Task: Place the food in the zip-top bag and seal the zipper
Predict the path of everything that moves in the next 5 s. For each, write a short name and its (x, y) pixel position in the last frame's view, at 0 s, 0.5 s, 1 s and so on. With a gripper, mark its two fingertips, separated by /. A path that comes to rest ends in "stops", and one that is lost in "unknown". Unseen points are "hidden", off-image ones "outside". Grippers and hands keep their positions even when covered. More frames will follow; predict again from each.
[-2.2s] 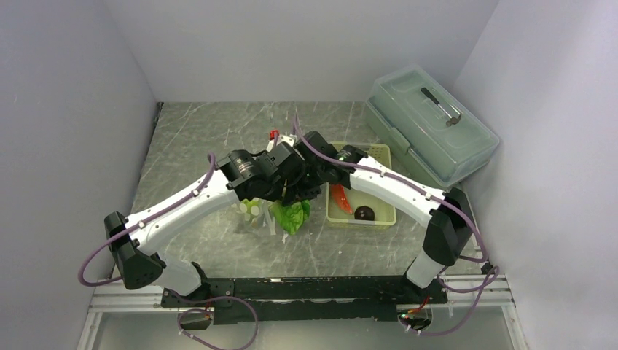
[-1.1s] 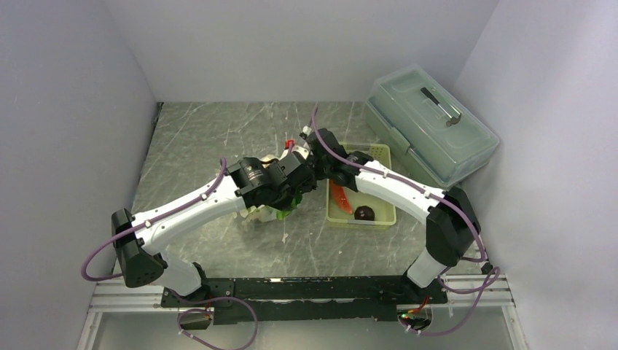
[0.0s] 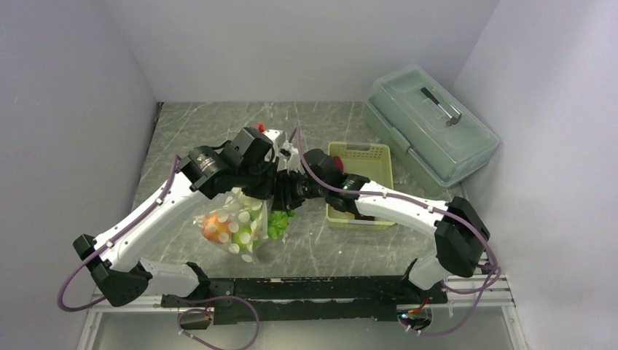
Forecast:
clear polka-dot zip-top bag: (237, 222) (236, 223) (235, 224) (248, 218) (266, 209) (284, 200) (288, 201) stops
green lettuce: (277, 216) (275, 217) (273, 219) (281, 214) (292, 207) (299, 202) (302, 203) stops
orange fruit: (214, 228) (213, 227) (213, 225) (228, 218) (248, 209) (266, 197) (270, 199) (273, 201) stops
light green fruit: (244, 235) (242, 235) (241, 235) (254, 232) (272, 227) hidden hidden hidden hidden hidden hidden
robot's left gripper: (276, 194)/(276, 194) (273, 199)/(273, 199) (274, 202)/(274, 202) (284, 198)/(284, 198) (291, 190)/(291, 190) stops
robot's right gripper: (263, 208)/(267, 206) (259, 218)/(262, 216) (257, 214)/(264, 211) (269, 207)/(281, 202) (288, 200)/(301, 193) (292, 204)/(306, 195) (305, 182)/(321, 174) (310, 177)/(322, 173) (303, 175)/(312, 172) (304, 173)/(312, 171) (300, 174)/(307, 172)

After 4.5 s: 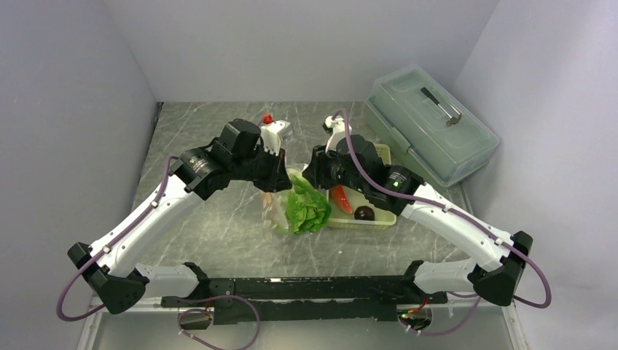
clear polka-dot zip-top bag: (292, 202) (289, 204) (285, 205) (275, 207) (270, 206) (271, 205) (293, 199) (294, 205) (295, 211) (292, 209) (289, 194)
green lettuce: (306, 206) (307, 204) (307, 202) (304, 200) (304, 200) (302, 201) (296, 204) (298, 207) (301, 211) (294, 203) (290, 189)
orange fruit: (272, 202) (270, 204) (266, 206) (257, 205) (253, 208) (250, 209) hidden hidden hidden hidden hidden
light green fruit: hidden hidden (286, 226) (279, 225) (277, 226) (275, 226) hidden hidden (297, 237) (300, 231) hidden
robot's left gripper: (292, 185)/(292, 185) (292, 186)/(292, 186) (292, 186)/(292, 186) (290, 186)/(290, 186) (291, 187)/(291, 187) (289, 187)/(289, 187) (276, 189)/(276, 189) (274, 206)/(274, 206) (281, 214)/(281, 214) (274, 193)/(274, 193) (271, 171)/(271, 171)
robot's right gripper: (304, 173)/(311, 170) (300, 173)/(307, 172) (299, 169)/(304, 168) (299, 173)/(303, 172) (292, 174)/(297, 172) (295, 174)/(296, 173) (309, 174)/(309, 174) (311, 179)/(311, 179) (309, 183)/(309, 183) (312, 175)/(312, 175) (310, 157)/(311, 157)

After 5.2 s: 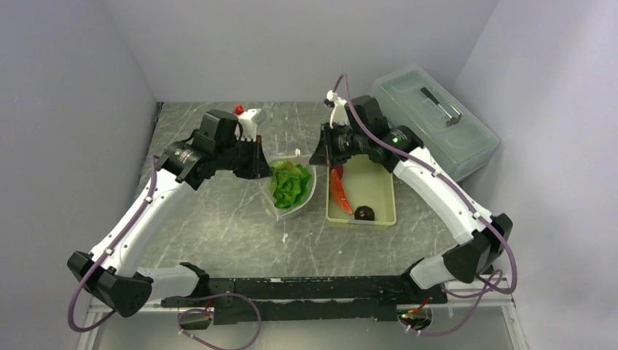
clear polka-dot zip-top bag: (288, 188) (290, 198) (286, 201) (286, 201) (287, 202) (287, 204) (286, 204) (286, 202) (287, 201) (287, 200) (287, 193)
green lettuce: (289, 184) (290, 194) (286, 200) (285, 201) (286, 203) (288, 206) (285, 205) (284, 202) (284, 198) (285, 196) (284, 192)
robot's left gripper: (271, 172)/(271, 172) (272, 186)/(272, 186) stops
robot's right gripper: (312, 161)/(312, 161) (314, 177)/(315, 177) (317, 168)/(326, 167) (298, 171)/(298, 171) (287, 184)/(288, 184) (285, 208)/(285, 207) (282, 215)/(282, 214) (285, 202)/(286, 202) (291, 189)/(305, 184) (310, 206)/(325, 202) (311, 190)/(311, 190)

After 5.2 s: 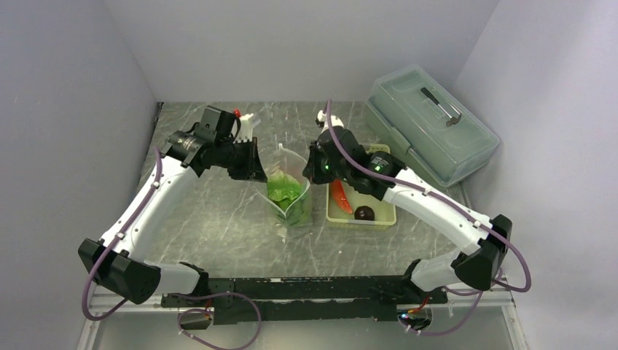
clear polka-dot zip-top bag: (286, 189) (283, 185) (279, 188) (275, 191) stops
green lettuce: (284, 189) (282, 184) (278, 188) (274, 192) stops
red watermelon slice: (340, 192) (340, 192) (340, 192) (340, 192) (340, 192) (340, 192) (340, 192) (340, 192) (339, 192) (339, 189) (337, 177)
robot's left gripper: (267, 180)/(267, 180) (260, 174)/(260, 174) (259, 174)/(259, 174) (260, 180)/(260, 180) (256, 180)/(256, 180) stops
robot's right gripper: (305, 172)/(306, 172) (306, 175)/(307, 174) (305, 175)/(306, 175) (303, 169)/(317, 166) (334, 164)/(348, 163) (337, 182)/(351, 181) (330, 173)/(343, 171) (332, 170)/(342, 169) (333, 173)/(341, 172) (335, 172)/(340, 171) (342, 150)/(346, 149)

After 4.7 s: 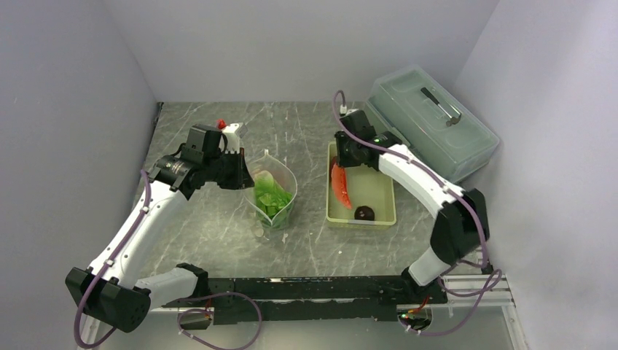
clear polka-dot zip-top bag: (272, 193) (272, 193) (273, 193) (271, 195) (269, 196) (268, 194) (265, 195) (254, 200) (253, 205) (257, 206) (259, 206)
green lettuce: (271, 194) (271, 194) (272, 192) (271, 195) (270, 197) (272, 196) (270, 199) (260, 205) (261, 210) (265, 211) (267, 211)
red watermelon slice: (340, 185) (335, 171) (305, 168) (290, 170) (275, 172) (268, 173) (259, 185) (248, 195) (249, 198) (253, 198) (255, 199)
orange fruit: hidden hidden hidden hidden hidden (247, 191) (245, 188) (233, 191) (233, 196) (238, 199) (240, 202)
light green fruit: hidden hidden hidden hidden hidden (254, 217) (251, 216) (238, 218) (240, 224) (245, 228) (248, 230)
robot's left gripper: (254, 183)/(254, 183) (254, 183)/(254, 183) (254, 180)/(254, 180) (255, 178)/(255, 178) (255, 176)/(255, 176) (257, 172)/(257, 172) (256, 169)/(256, 169) (255, 171)/(255, 171) (255, 175)/(255, 175) stops
robot's right gripper: (339, 163)/(343, 162) (340, 145)/(345, 145) (315, 140)/(319, 140) (292, 140)/(296, 140) (285, 147)/(289, 148) (281, 150)/(285, 151) (270, 161)/(274, 162) (258, 169)/(262, 170) (257, 171)/(261, 172) (263, 172)/(266, 173) (261, 175)/(264, 176)

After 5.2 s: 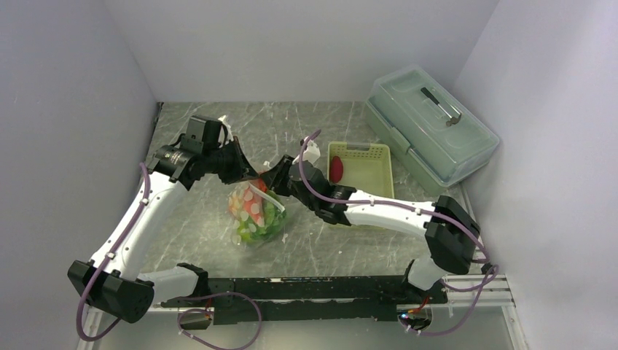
clear polka-dot zip-top bag: (260, 206) (270, 194) (272, 193) (271, 195) (277, 193) (283, 190) (283, 196) stops
green lettuce: (267, 211) (275, 200) (276, 198) (275, 200) (281, 193) (287, 186) (285, 192) stops
light green fruit: (248, 230) (254, 214) (255, 213) (255, 216) hidden hidden hidden hidden hidden hidden hidden
robot's left gripper: (258, 175)/(258, 175) (260, 170)/(260, 170) (260, 171)/(260, 171) (262, 173)/(262, 173) (261, 174)/(261, 174) (255, 181)/(255, 181) (258, 189)/(258, 189) stops
robot's right gripper: (261, 175)/(267, 177) (264, 173)/(277, 174) (280, 173)/(295, 172) (290, 177)/(304, 174) (294, 183)/(294, 182) (298, 167)/(298, 167) (303, 179)/(307, 178) (296, 167)/(308, 163) (276, 167)/(285, 163) (263, 174)/(271, 170) (261, 175)/(266, 172)

